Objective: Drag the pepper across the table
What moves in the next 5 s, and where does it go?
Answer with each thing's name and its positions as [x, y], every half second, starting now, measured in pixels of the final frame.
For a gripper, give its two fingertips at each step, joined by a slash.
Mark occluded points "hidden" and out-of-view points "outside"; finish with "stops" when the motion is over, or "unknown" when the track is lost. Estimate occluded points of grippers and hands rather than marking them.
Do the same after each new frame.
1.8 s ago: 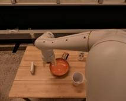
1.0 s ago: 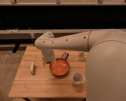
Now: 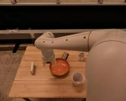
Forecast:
dark red chili pepper: [50, 61] [50, 61] [50, 61] [50, 61] [50, 61] [50, 61] hidden hidden hidden hidden [60, 62]
orange ceramic bowl: [59, 67] [59, 67] [59, 67] [59, 67] [59, 67] [59, 67] hidden [59, 67] [59, 67] [61, 69] [62, 71]
robot's right gripper: [44, 67]/[56, 65] [44, 67]/[57, 65] [44, 67]/[56, 65] [46, 64]/[57, 61] [45, 58]/[54, 53] [42, 60]/[50, 54] [41, 63]/[49, 57] [42, 64]/[49, 58] [43, 65]/[50, 59] [46, 64]/[50, 60] [47, 62]/[48, 61]

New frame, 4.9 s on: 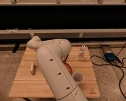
orange ceramic bowl: [62, 71] [62, 71] [62, 71] [62, 71] [62, 71] hidden hidden hidden hidden [61, 74] [60, 73]
robot's right gripper: [47, 62]/[48, 61] [46, 60]/[46, 60] [42, 59]/[43, 58] [43, 62]/[49, 56] [47, 64]/[56, 56] [49, 65]/[58, 57] [51, 66]/[60, 59] [54, 65]/[59, 61] [56, 63]/[57, 63] [56, 63]/[56, 62] [52, 61]/[53, 61]

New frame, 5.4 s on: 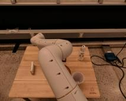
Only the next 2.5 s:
robot's right gripper: [49, 60]/[49, 60] [44, 58]/[44, 58] [38, 57]/[41, 55] [32, 58]/[41, 52] [31, 56]/[40, 51] [34, 54]/[44, 49]

